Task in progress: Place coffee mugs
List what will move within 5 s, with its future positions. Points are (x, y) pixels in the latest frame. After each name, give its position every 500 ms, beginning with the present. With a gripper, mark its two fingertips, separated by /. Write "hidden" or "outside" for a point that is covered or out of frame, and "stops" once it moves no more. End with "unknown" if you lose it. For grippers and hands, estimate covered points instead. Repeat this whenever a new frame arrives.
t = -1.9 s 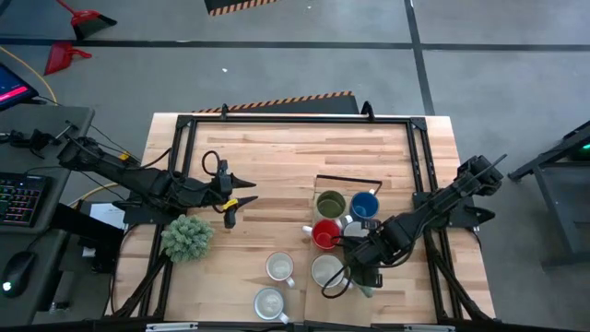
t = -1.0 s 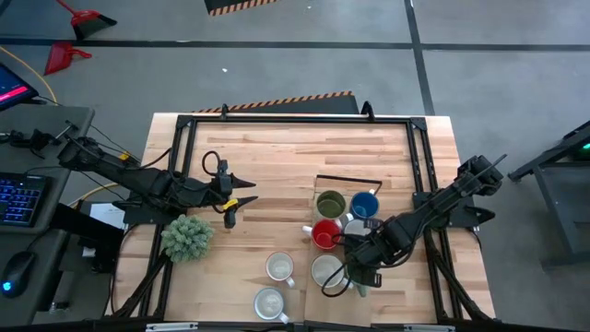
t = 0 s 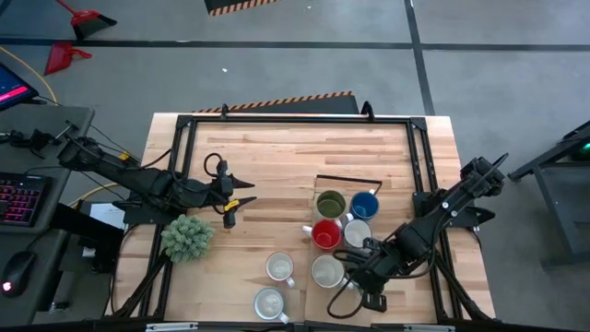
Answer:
robot's right gripper: (360, 288)/(360, 283) (362, 295)/(362, 292) (363, 289)/(363, 285) (361, 305)/(361, 302) (338, 300)/(338, 297) (327, 300)/(327, 297) (324, 299)/(323, 295) (325, 292)/(325, 289) (320, 299)/(320, 295) (300, 287)/(301, 284) (286, 272)/(286, 269)

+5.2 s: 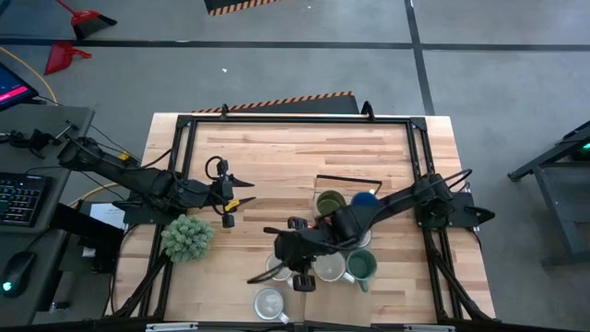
patterned white mug with pink rim: (280, 267) (280, 267) (280, 267) (280, 267) (280, 267) (280, 267) (281, 267) (281, 266) (277, 264) (286, 271) (320, 294)
robot's left gripper: (255, 186)/(256, 197) (243, 188)/(244, 199) (231, 230)/(226, 241) (213, 262)/(204, 273) (199, 274)/(189, 285) (199, 276)/(188, 286) (200, 275)/(190, 285) (200, 275)/(190, 285) (200, 275)/(190, 285) (201, 274)/(191, 284) (214, 255)/(207, 266)
robot's right gripper: (283, 265)/(283, 261) (279, 261)/(279, 258) (276, 251)/(276, 248) (276, 257)/(276, 252) (275, 258)/(274, 251) (275, 258)/(274, 251) (274, 255)/(274, 248) (276, 259)/(276, 252) (271, 255)/(271, 254) (271, 250)/(271, 250) (315, 273)/(315, 273)

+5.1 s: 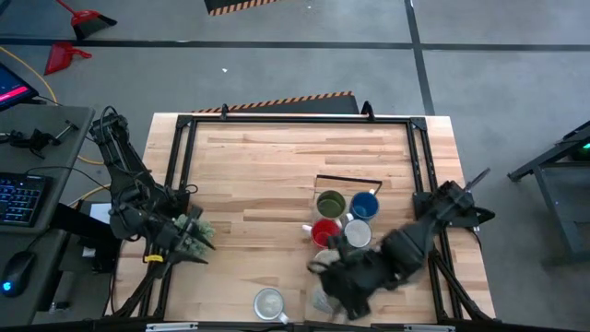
patterned white mug with pink rim: (326, 299) (366, 315) (371, 305) (372, 288) (378, 286) (381, 296) (378, 301) (375, 301) (372, 301) (368, 302) (364, 304)
robot's left gripper: (215, 252)/(209, 263) (219, 237)/(216, 249) (226, 238)/(223, 250) (231, 242)/(228, 255) (231, 241)/(229, 254) (232, 236)/(230, 249) stops
robot's right gripper: (326, 280)/(326, 280) (365, 296)/(365, 296) (368, 297)/(368, 297) (362, 280)/(362, 280) (379, 266)/(379, 266) (377, 281)/(377, 281) (371, 288)/(371, 288) (365, 285)/(365, 285) (364, 293)/(364, 293) (359, 297)/(359, 297) (353, 299)/(353, 299)

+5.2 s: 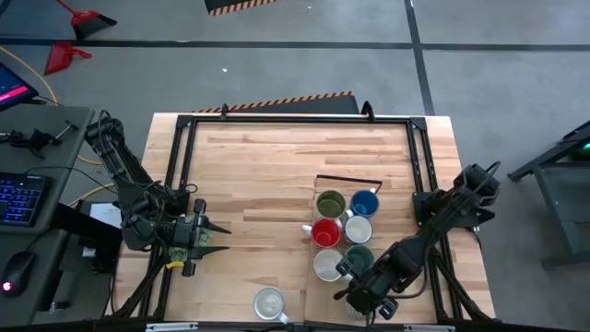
robot's right gripper: (352, 297)/(352, 297) (352, 296)/(352, 296) (353, 296)/(351, 295) (352, 297)/(350, 295) (352, 297)/(351, 295) (355, 301)/(351, 295) (353, 310)/(348, 303) (349, 316)/(343, 308) (327, 299)/(323, 289) (323, 301)/(319, 291) (368, 301)/(360, 292)

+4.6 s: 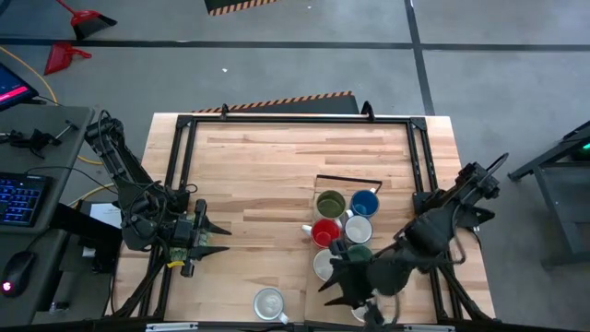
robot's left gripper: (232, 236)/(230, 248) (232, 236)/(230, 248) (232, 236)/(230, 248) (232, 236)/(230, 248) (235, 237)/(233, 249) (237, 240)/(234, 252) (238, 236)/(236, 248) (244, 237)/(240, 249) (244, 235)/(241, 247) (248, 233)/(245, 245) (249, 251)/(243, 263)
robot's right gripper: (325, 303)/(320, 293) (372, 294)/(364, 285) (390, 274)/(383, 267) (395, 274)/(387, 267) (400, 281)/(392, 275) (400, 272)/(392, 267) (395, 270)/(389, 264) stops

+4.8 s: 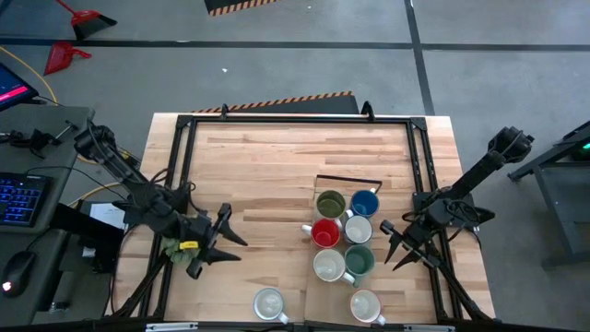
white mug with blue rim: (269, 304) (269, 304) (269, 304) (269, 304) (269, 304) (269, 304) (269, 304) (269, 304) (269, 304) (265, 300) (261, 294)
robot's left gripper: (247, 247)/(242, 259) (248, 261)/(240, 273) (258, 233)/(253, 246) (263, 225)/(260, 237) (273, 251)/(269, 263) (269, 254)/(265, 266) (272, 265)/(268, 276) (270, 284)/(267, 294) (270, 284)/(268, 295) (272, 285)/(270, 293) (269, 285)/(269, 286)
robot's right gripper: (393, 271)/(386, 265) (392, 271)/(385, 266) (392, 271)/(385, 266) (394, 260)/(388, 253) (386, 240)/(380, 234) (388, 248)/(382, 240) (390, 250)/(384, 242) stops

